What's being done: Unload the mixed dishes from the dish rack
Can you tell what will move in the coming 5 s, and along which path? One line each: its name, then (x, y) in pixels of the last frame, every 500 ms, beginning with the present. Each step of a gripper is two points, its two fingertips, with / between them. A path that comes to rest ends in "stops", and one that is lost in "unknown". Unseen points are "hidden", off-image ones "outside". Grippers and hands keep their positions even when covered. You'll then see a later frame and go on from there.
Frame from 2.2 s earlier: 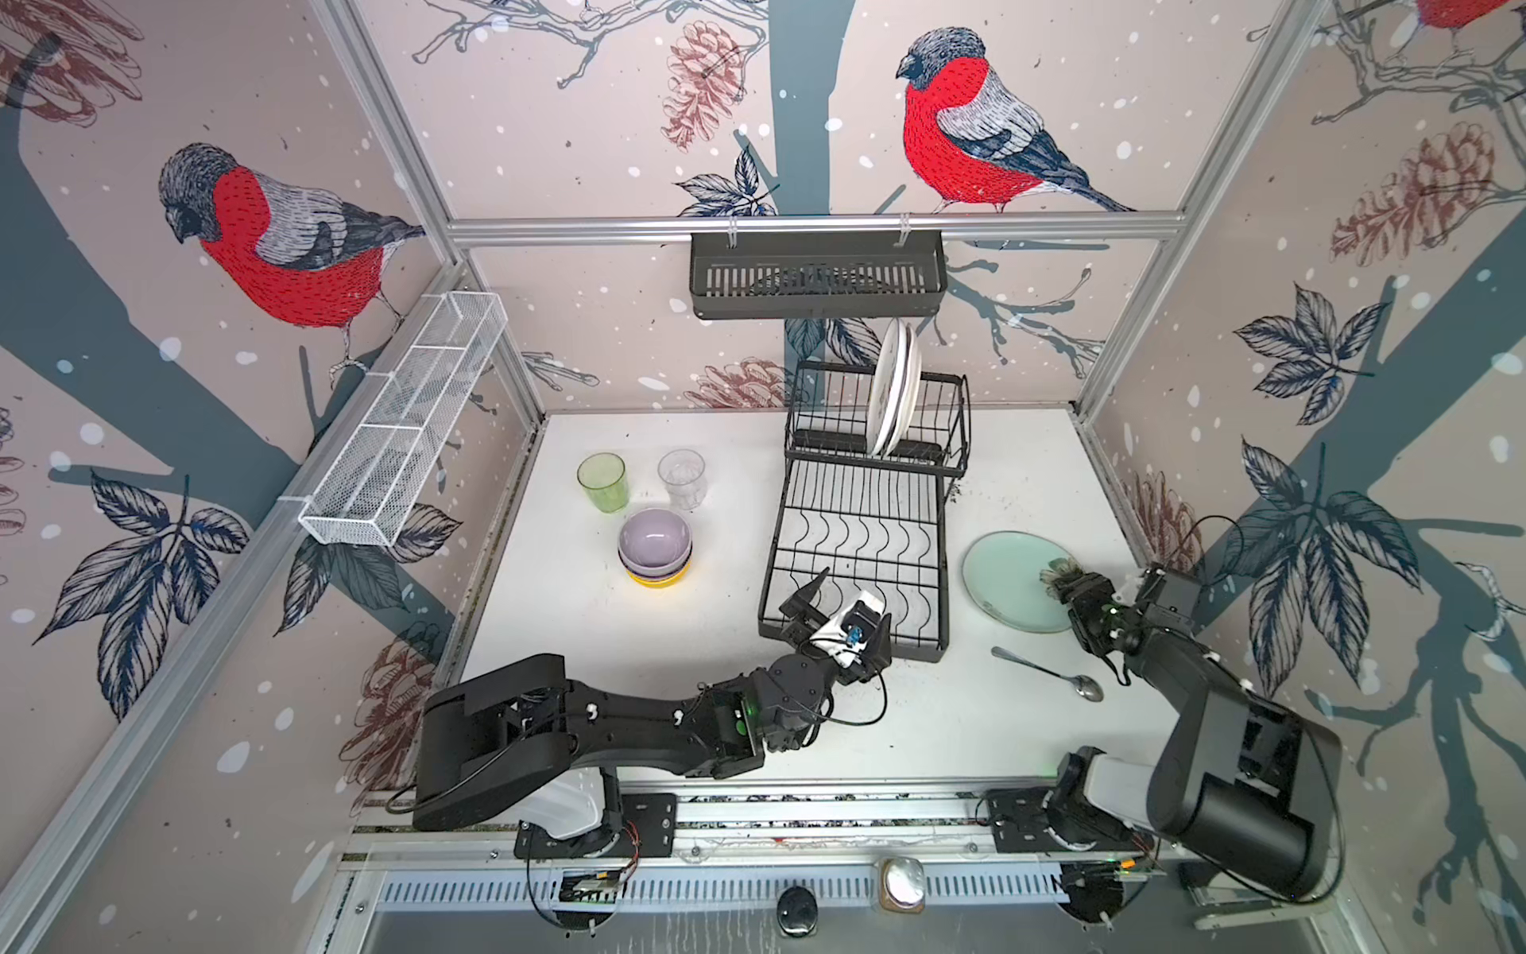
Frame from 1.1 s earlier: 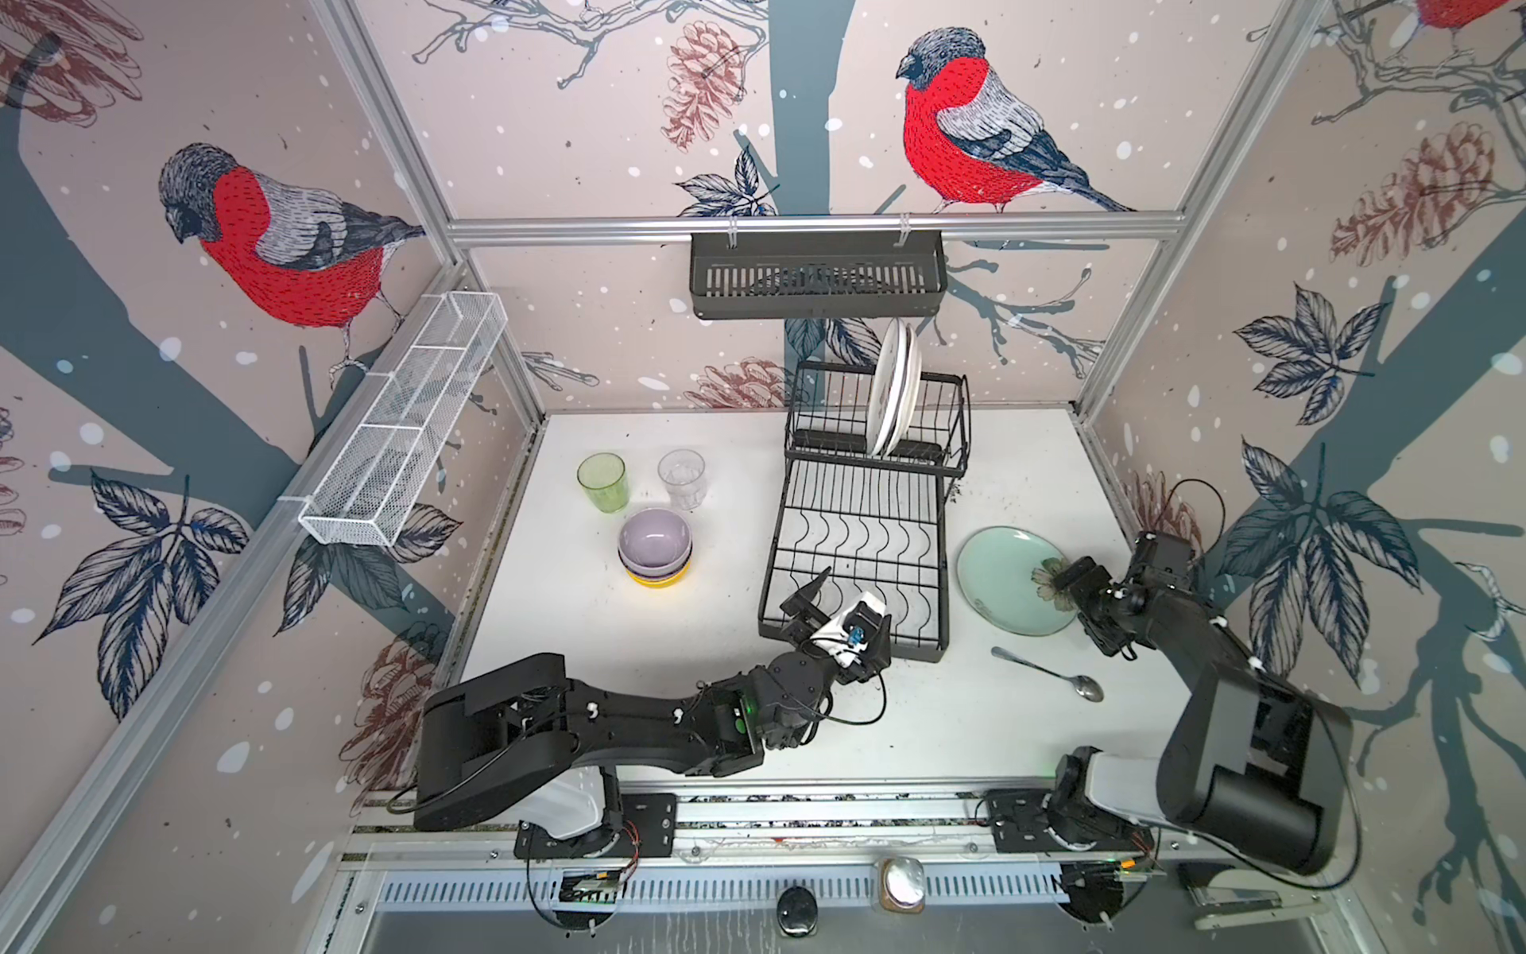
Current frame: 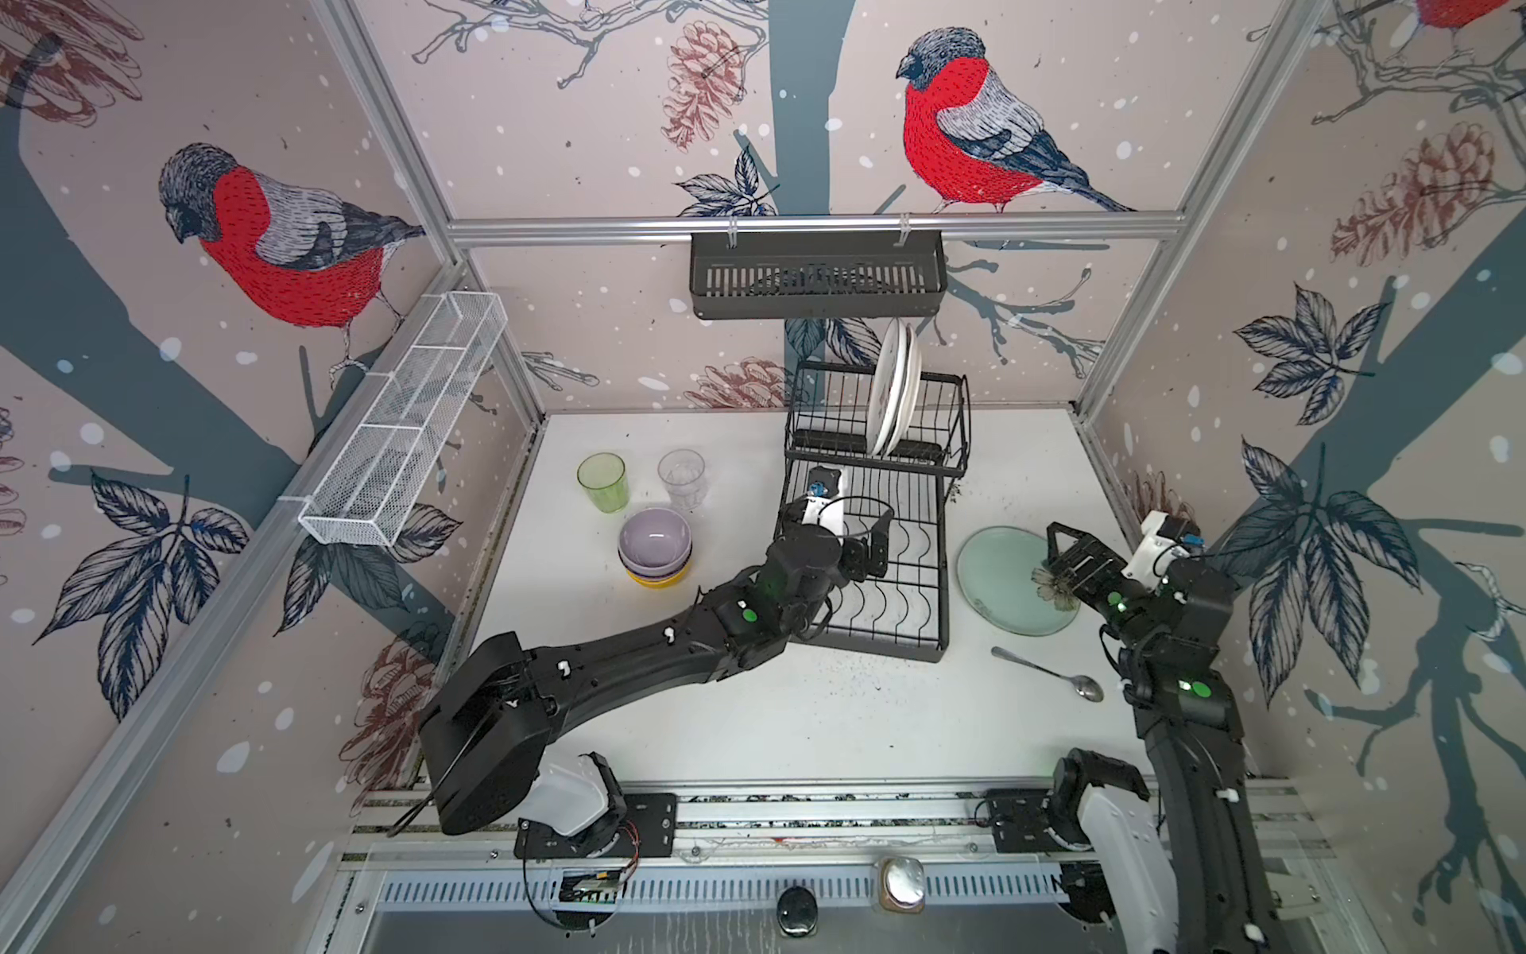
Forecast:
left gripper: (818, 489)/(889, 510) (829, 449)/(892, 469) (840, 409)/(895, 427) (854, 399)/(899, 415) (865, 406)/(901, 420) (870, 409)/(902, 420) (875, 410)/(903, 419) (882, 410)/(902, 418) (887, 413)/(899, 417) stops
right gripper: (1052, 525)/(1044, 565) (1050, 531)/(1044, 570) (1047, 537)/(1044, 575) (1047, 543)/(1043, 581) (1047, 547)/(1042, 585) stops

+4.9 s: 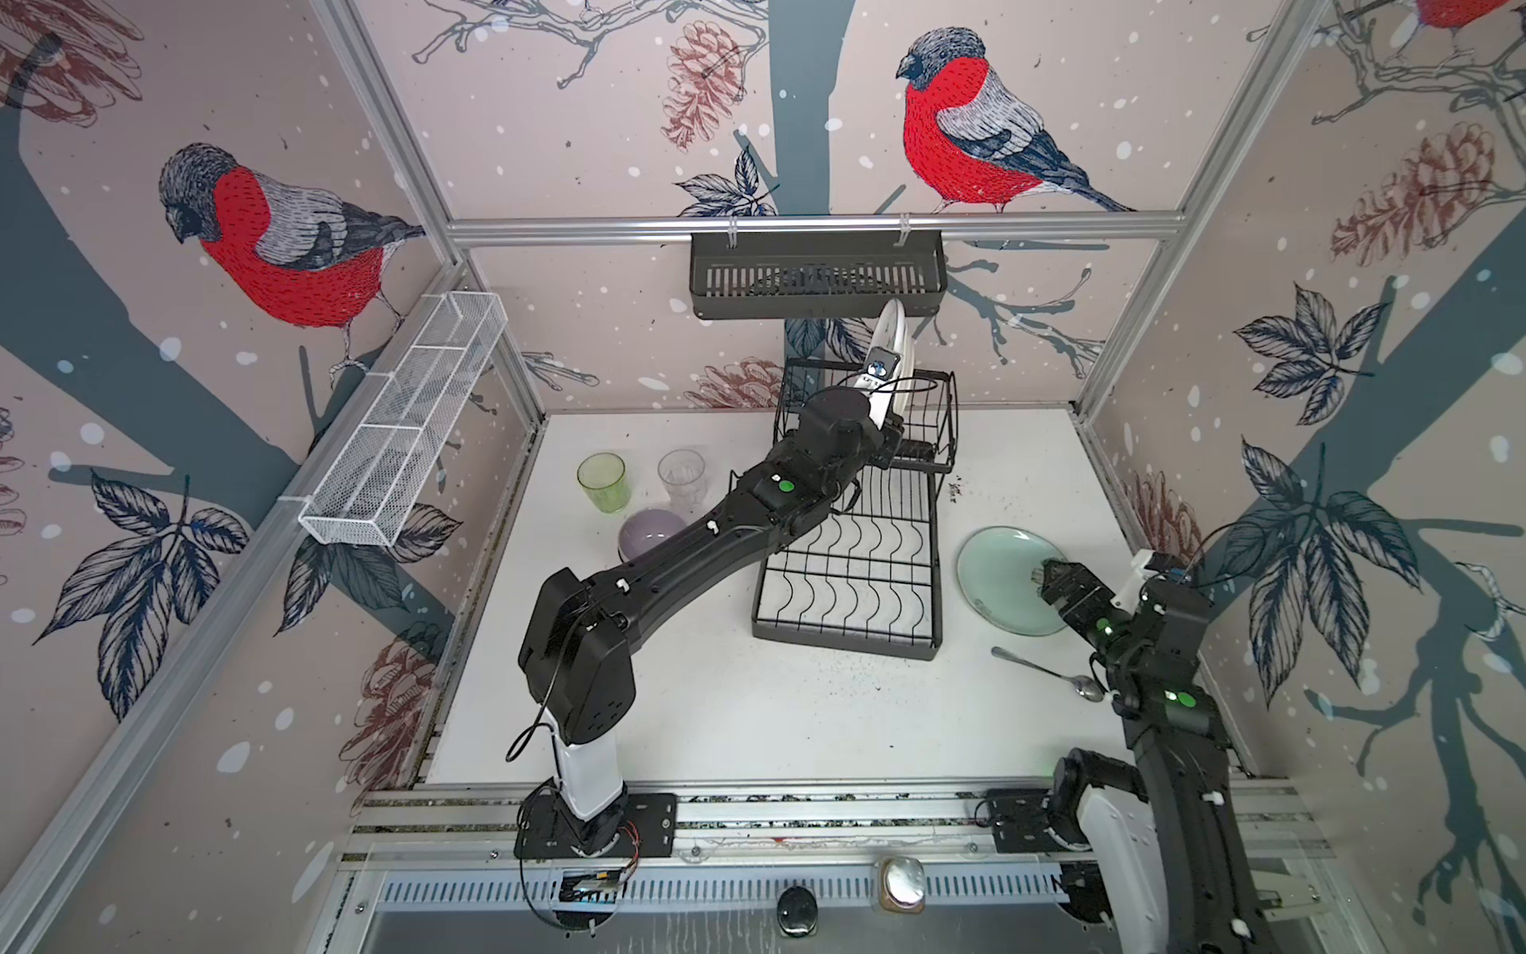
white watermelon-pattern plate: (877, 365) (857, 358) (834, 354) (831, 359) (828, 362) (845, 371) (896, 422) (918, 446) (945, 476) (961, 498) (972, 514)
left gripper: (880, 408)/(889, 413) (864, 400)/(873, 405) (846, 392)/(855, 397) (837, 400)/(846, 405) (829, 407)/(838, 411) (835, 419)/(844, 424) (876, 479)/(884, 484) (904, 505)/(911, 510) (940, 531)/(947, 536) (968, 552)/(974, 558) (991, 567)/(996, 574)
right gripper: (1044, 558)/(1040, 594) (1044, 558)/(1040, 594) (1044, 558)/(1040, 594) (1043, 553)/(1039, 590) (1040, 543)/(1037, 583) (1035, 531)/(1040, 575) (1043, 524)/(1052, 583) (1047, 520)/(1059, 589) (1044, 523)/(1059, 591) stops

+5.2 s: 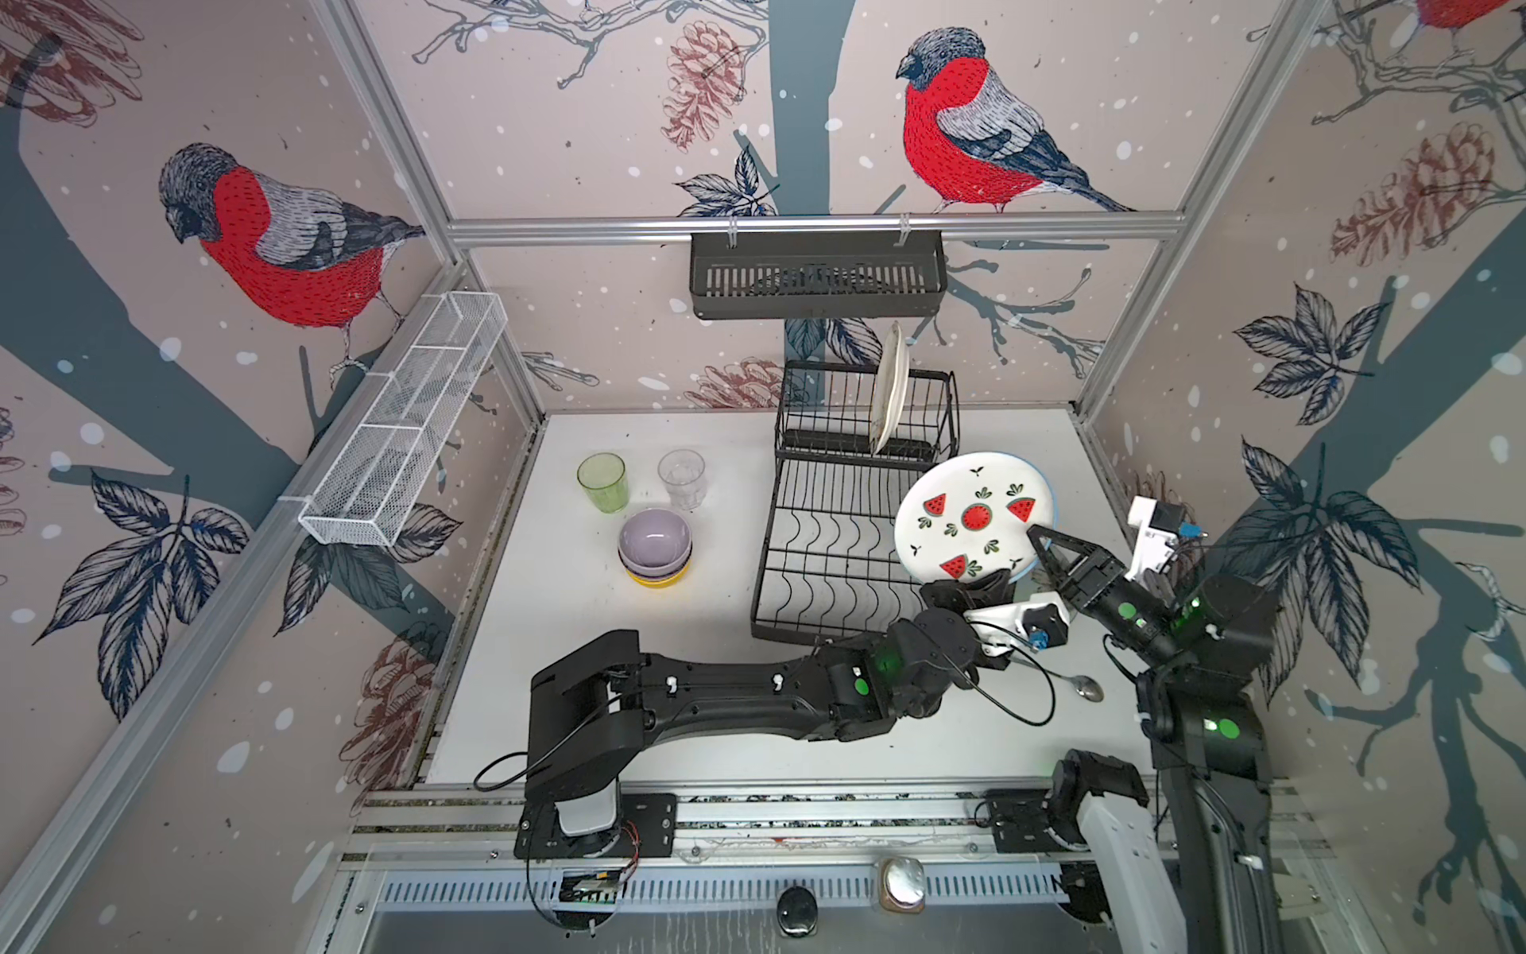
white watermelon-pattern plate: (975, 520) (985, 525) (982, 520) (970, 537) (960, 533) (964, 519) (991, 518) (1022, 523) (1046, 547) (1040, 572) (1033, 575)
left gripper: (999, 572)/(1004, 580) (1009, 575)/(1013, 582) (1013, 577)/(1018, 584) (1009, 572)/(1020, 590) (988, 553)/(1025, 596) (966, 538)/(1024, 595) (941, 532)/(1002, 586) (908, 525)/(970, 575) (860, 521)/(925, 560) (811, 525)/(887, 560) (792, 525)/(866, 553)
right gripper: (1030, 527)/(1054, 587) (1025, 529)/(1049, 584) (1025, 532)/(1049, 584) (1022, 539)/(1038, 567) (1022, 543)/(1029, 553) (1030, 540)/(1035, 547) (1054, 544)/(1058, 551) (1079, 557)/(1083, 565) (1095, 589)/(1098, 596) (1087, 611)/(1090, 618) (1076, 598)/(1080, 607)

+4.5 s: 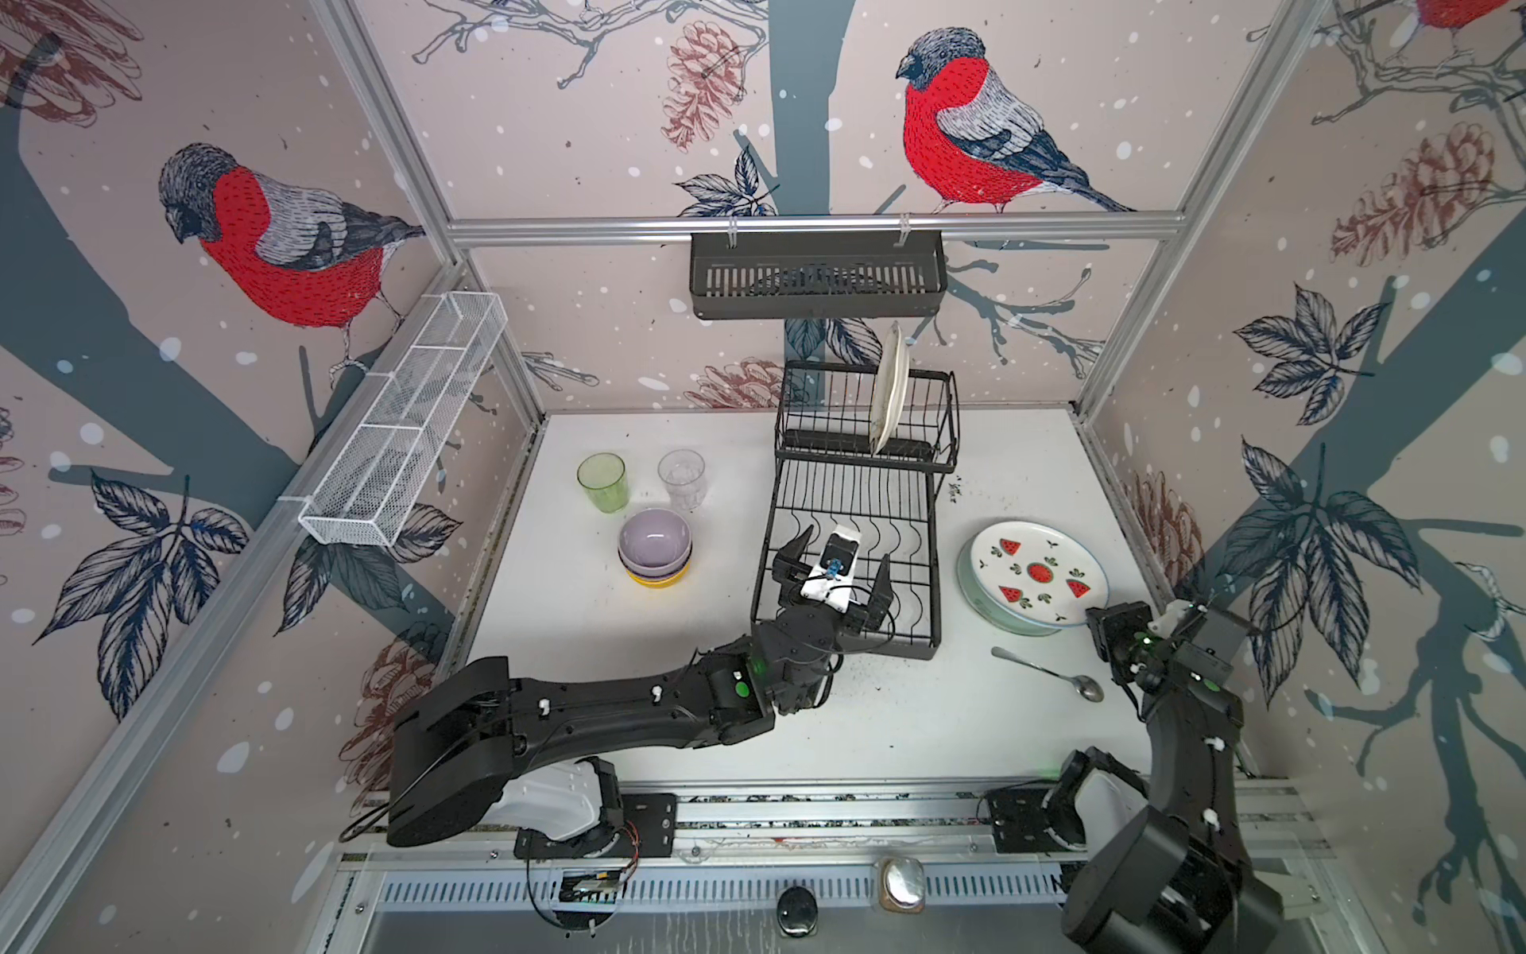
left gripper: (811, 525)/(887, 560) (792, 525)/(866, 553) (773, 525)/(845, 545) (768, 526)/(843, 543) (797, 508)/(874, 529) (832, 462)/(899, 482) (858, 405)/(911, 420) (873, 409)/(906, 419) (887, 413)/(901, 417) stops
right gripper: (1087, 611)/(1090, 618) (1076, 598)/(1080, 607) (1065, 585)/(1070, 596) (1058, 572)/(1061, 589) (1053, 556)/(1054, 580) (1032, 544)/(1036, 575) (999, 537)/(1011, 575) (994, 543)/(1010, 582) stops

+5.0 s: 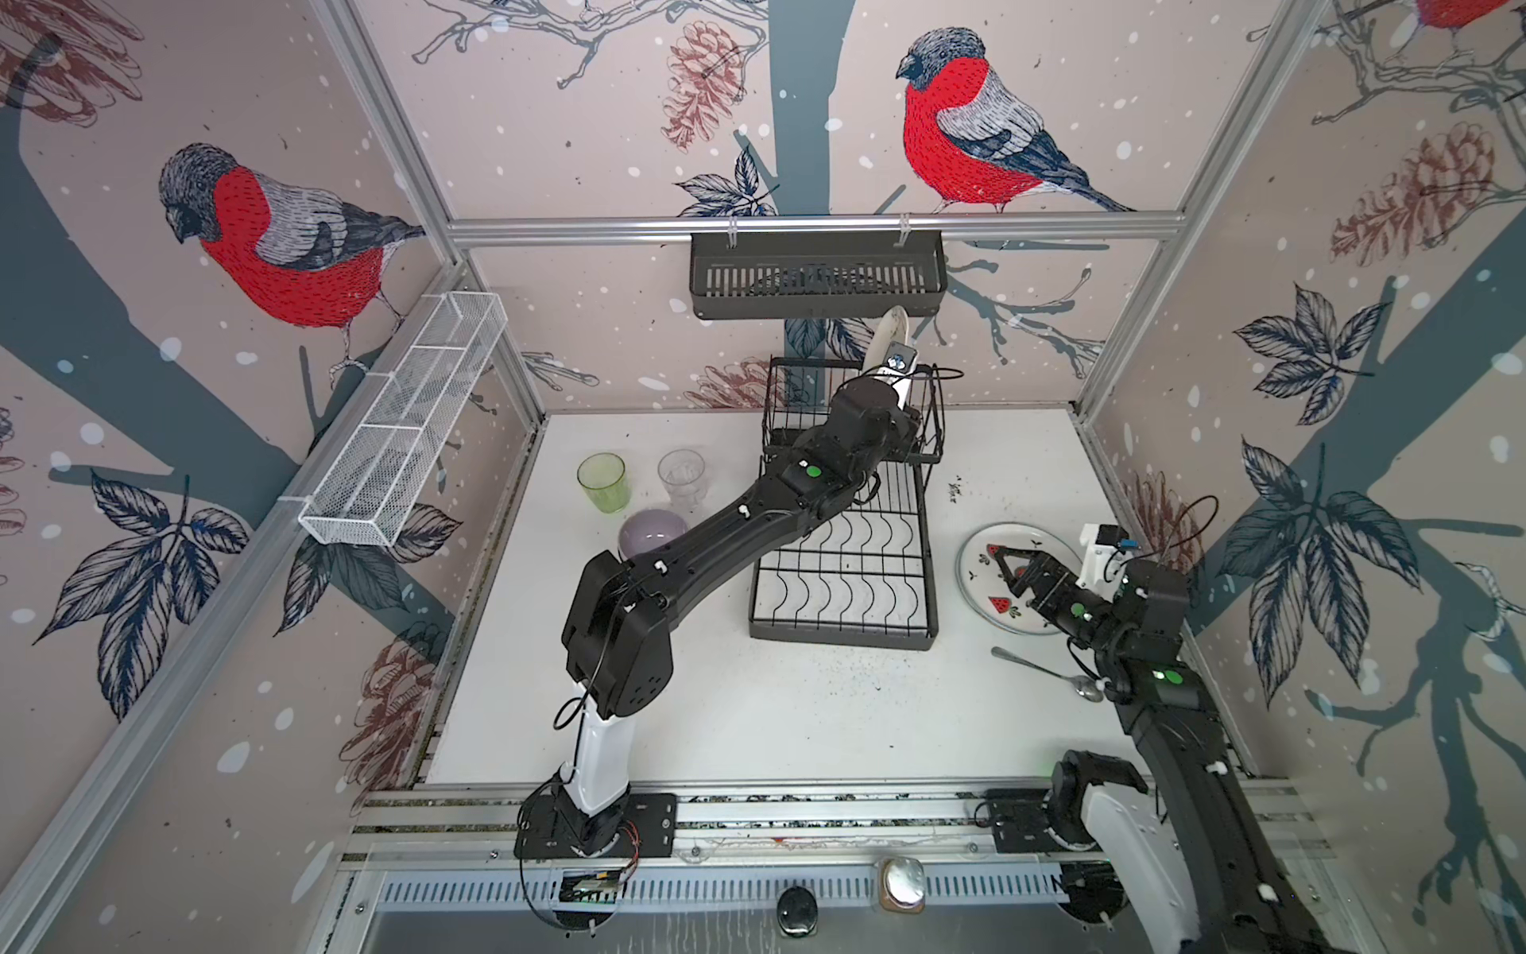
cream floral plate: (877, 367) (873, 355) (880, 353) (873, 393) (876, 441) (894, 496) (924, 533) (931, 555) (941, 568) (950, 570) (960, 572)
left gripper: (885, 405)/(894, 410) (877, 396)/(887, 401) (873, 401)/(882, 405) (866, 443)/(875, 448) (863, 490)/(872, 495) (877, 544)/(887, 549) (922, 571)/(929, 577) (947, 591)/(952, 598) (960, 608)/(965, 615) (968, 610)/(973, 617) (978, 615)/(983, 622)

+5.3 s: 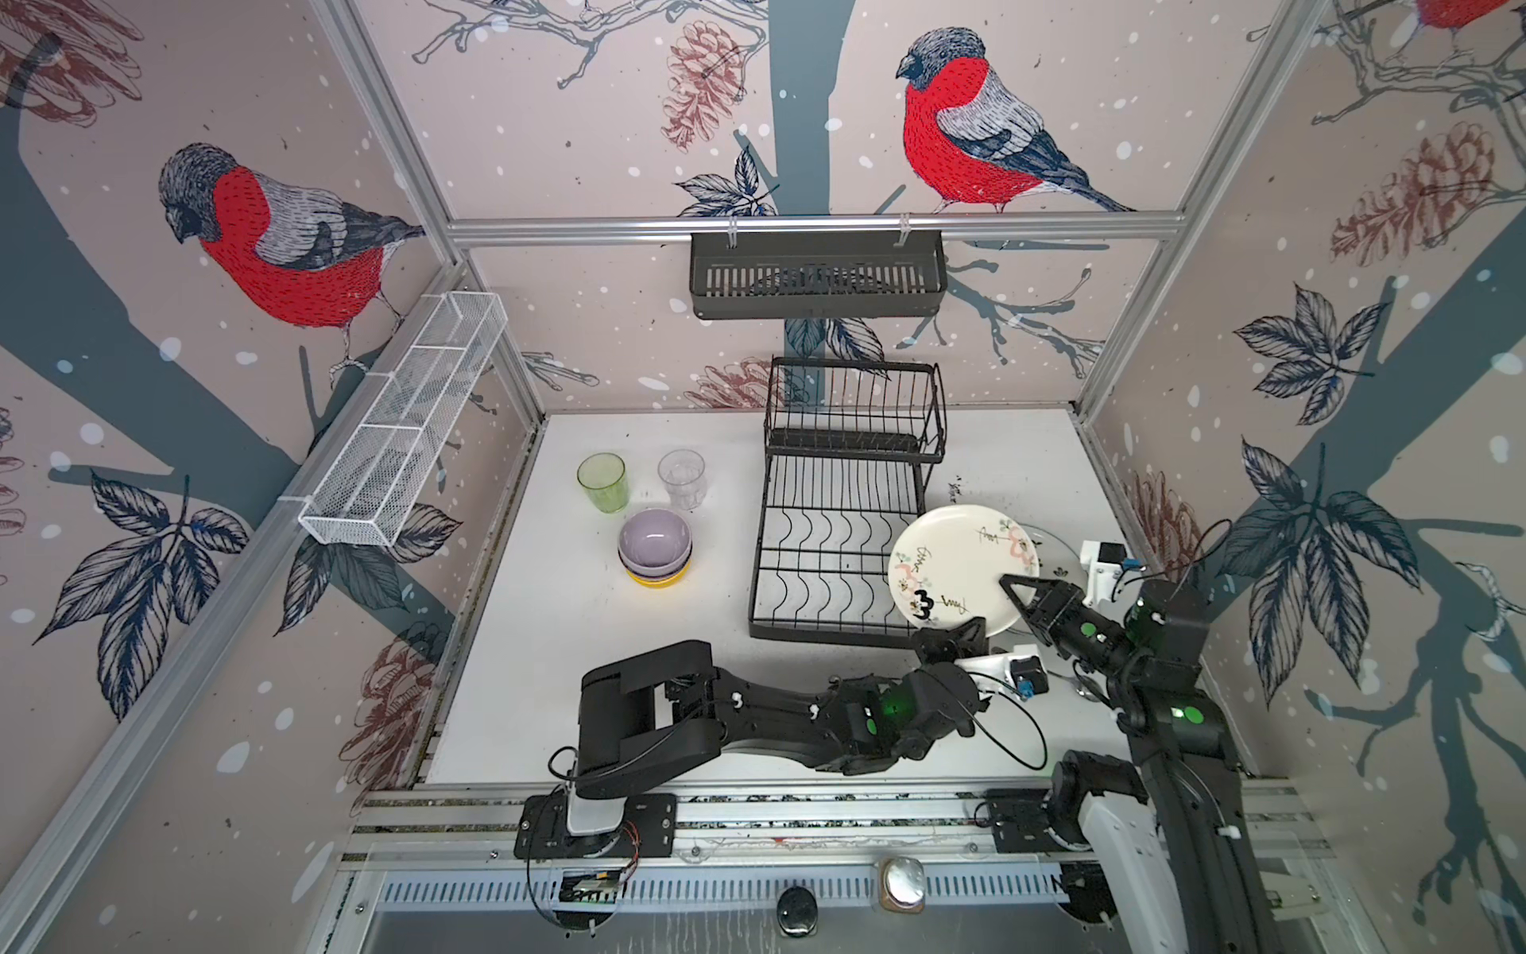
cream floral plate: (963, 572) (963, 572) (975, 569) (987, 565) (1021, 573) (1040, 587) (1028, 577) stops
left gripper: (982, 618)/(987, 625) (985, 613)/(1001, 639) (963, 594)/(1003, 637) (942, 575)/(1004, 634) (876, 568)/(944, 616) (770, 546)/(846, 575) (737, 541)/(811, 568) (727, 539)/(799, 560) (727, 530)/(795, 553) (693, 526)/(764, 543) (621, 534)/(693, 536)
right gripper: (999, 577)/(1006, 587) (1001, 584)/(1006, 591) (1012, 583)/(1017, 590) (1023, 582)/(1028, 589) (1053, 594)/(1057, 601) (1068, 613)/(1071, 620) (1056, 599)/(1061, 606) (1056, 565)/(1063, 589) (1056, 542)/(1051, 569) (1043, 522)/(1030, 559) (1045, 521)/(1023, 561)

